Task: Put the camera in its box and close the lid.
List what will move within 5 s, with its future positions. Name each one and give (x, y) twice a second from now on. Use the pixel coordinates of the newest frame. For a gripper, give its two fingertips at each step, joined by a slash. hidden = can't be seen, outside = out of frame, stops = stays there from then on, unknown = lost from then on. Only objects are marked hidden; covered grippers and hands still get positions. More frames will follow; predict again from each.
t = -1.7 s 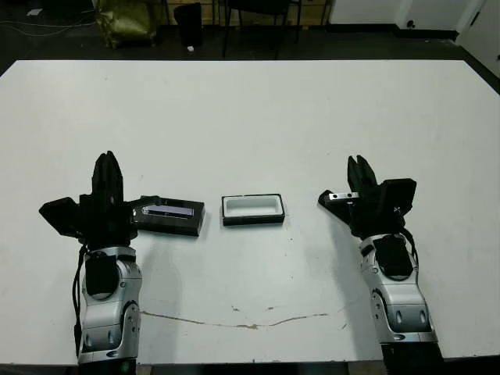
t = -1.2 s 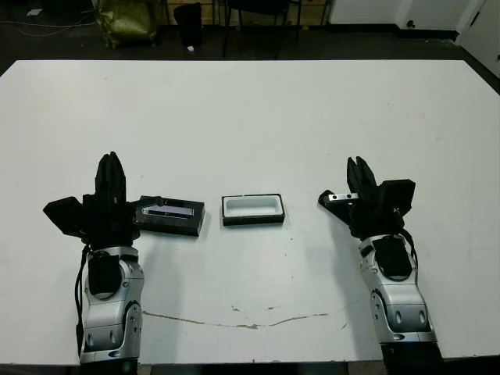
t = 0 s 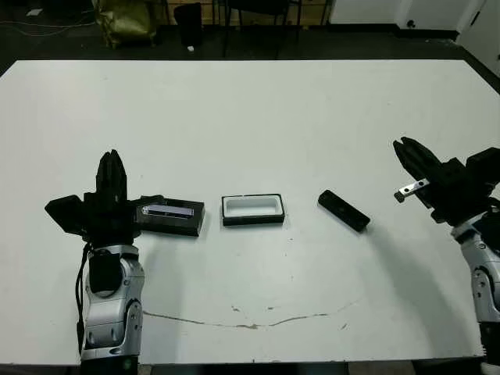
black stick camera: (344, 211) (344, 211) (344, 211) (344, 211) (344, 211) (343, 210) (342, 208) (323, 184) (292, 145) (257, 182) (255, 198)
right gripper: (394, 141)/(402, 138) (371, 180)/(391, 159) (349, 219)/(379, 180) (342, 223)/(371, 184) (334, 227)/(364, 189) (333, 222)/(356, 192) (332, 216)/(347, 195) (314, 192)/(324, 173) (285, 155)/(290, 134) (253, 192)/(254, 173) (251, 207)/(252, 189)

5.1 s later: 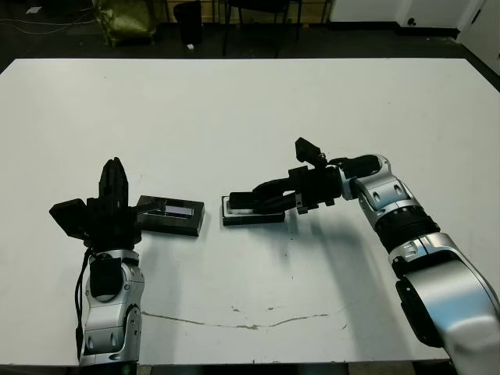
left gripper: (111, 159)/(116, 157) (110, 161)/(116, 159) (111, 162)/(116, 159) (111, 162)/(117, 159) (111, 162)/(117, 160) (112, 162)/(118, 160) (112, 162)/(118, 160) (110, 160)/(115, 158) (100, 151)/(107, 150) (110, 135)/(117, 137) (130, 142)/(141, 163)
right gripper: (252, 209)/(252, 191) (255, 209)/(254, 190) (252, 214)/(249, 196) (250, 216)/(248, 198) (247, 215)/(244, 197) (245, 220)/(243, 191) (244, 225)/(245, 178) (259, 192)/(272, 150) (297, 188)/(315, 167) (329, 196)/(338, 192) (337, 196)/(344, 194)

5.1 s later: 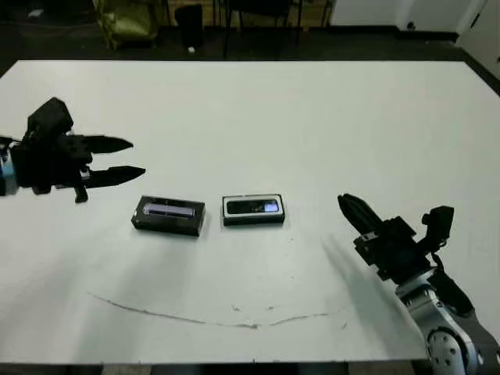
left gripper: (134, 145)/(146, 170) (163, 164)/(155, 218) (184, 177)/(172, 227) (192, 183)/(180, 232) (195, 190)/(183, 237) (193, 198)/(180, 243) (187, 199)/(174, 244) (184, 199)/(172, 243) (182, 198)/(170, 241) (179, 197)/(167, 241) (177, 197)/(165, 241)
right gripper: (338, 196)/(345, 194) (344, 198)/(351, 195) (346, 198)/(353, 196) (349, 196)/(357, 194) (348, 198)/(355, 196) stops

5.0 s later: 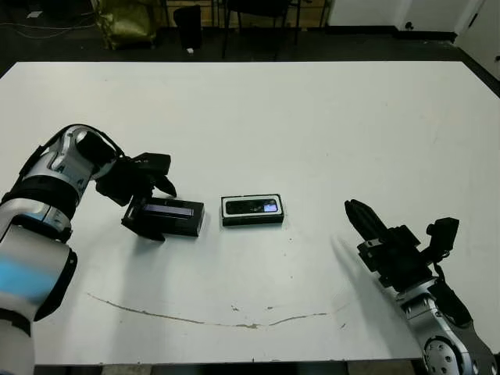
black box lid: (169, 216) (171, 209) (173, 211) (180, 168) (198, 163) (206, 180) (214, 192) (221, 197) (227, 201) (235, 203) (245, 203)
left gripper: (177, 197)/(165, 241) (171, 201)/(166, 227) (174, 203)/(170, 229) (177, 161)/(184, 185) (193, 155)/(201, 182) (202, 172)/(209, 198) (210, 184)/(216, 210) (217, 188)/(221, 214) (223, 193)/(226, 219) (230, 194)/(233, 220) (240, 195)/(242, 220)
right gripper: (345, 202)/(352, 199) (346, 202)/(353, 199) (345, 202)/(352, 199) (342, 205)/(350, 202) (338, 206)/(345, 205) (337, 206)/(344, 205) (339, 205)/(346, 203) (346, 202)/(353, 200) (353, 198)/(360, 197) stops

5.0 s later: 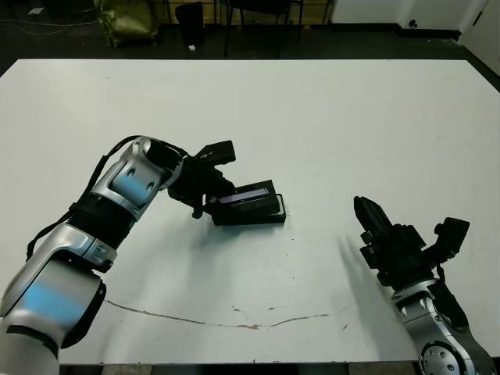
black box lid: (245, 203) (252, 204) (255, 205) (256, 207) stops
left gripper: (240, 195)/(242, 220) (248, 196)/(249, 222) (250, 197)/(250, 223) (252, 199)/(253, 226) (256, 198)/(258, 230) (264, 191)/(263, 238) (265, 191)/(264, 239) (263, 193)/(266, 238) (262, 192)/(268, 234) (261, 174)/(266, 221) (260, 172)/(268, 216)
right gripper: (355, 197)/(362, 196) (356, 196)/(363, 196) (354, 198)/(361, 197) (352, 199)/(360, 199) (351, 201)/(358, 200) (350, 202)/(357, 201) (349, 204)/(356, 203) stops

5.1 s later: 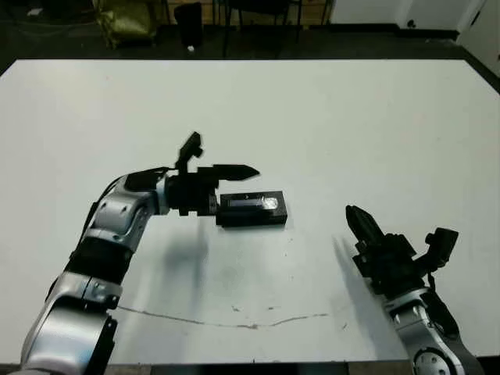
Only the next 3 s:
left gripper: (260, 173)/(270, 216) (230, 139)/(259, 159) (259, 176)/(265, 177) (259, 178)/(265, 178) (259, 179)/(265, 179) (220, 175)/(226, 174) (144, 133)/(149, 132)
right gripper: (347, 205)/(354, 205) (344, 207)/(351, 207) (343, 208)/(350, 207) (340, 207)/(348, 207) (338, 207)/(345, 206) (339, 206)/(346, 206) (351, 195)/(358, 195)

